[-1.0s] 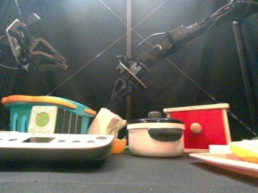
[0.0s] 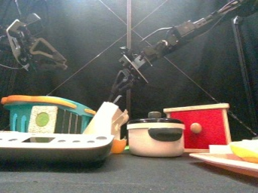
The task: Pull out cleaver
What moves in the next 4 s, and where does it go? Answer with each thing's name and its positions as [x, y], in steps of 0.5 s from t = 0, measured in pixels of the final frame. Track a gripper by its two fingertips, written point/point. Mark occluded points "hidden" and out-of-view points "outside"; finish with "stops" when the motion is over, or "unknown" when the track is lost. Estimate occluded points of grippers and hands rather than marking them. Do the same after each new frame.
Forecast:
toy cleaver with white blade: [106, 110] [103, 113] [103, 114] [105, 114] [108, 114] [107, 115] [108, 113] [112, 108] [116, 104]
teal basket with orange handles: [49, 121] [44, 121] stops
right gripper: [109, 102]/[112, 103] [106, 106]/[109, 107] [106, 107]/[109, 108] [108, 106]/[111, 107] [110, 105]/[113, 107] [109, 106]/[112, 108] [110, 104]/[113, 105] [113, 98]/[116, 100] [117, 93]/[120, 95]

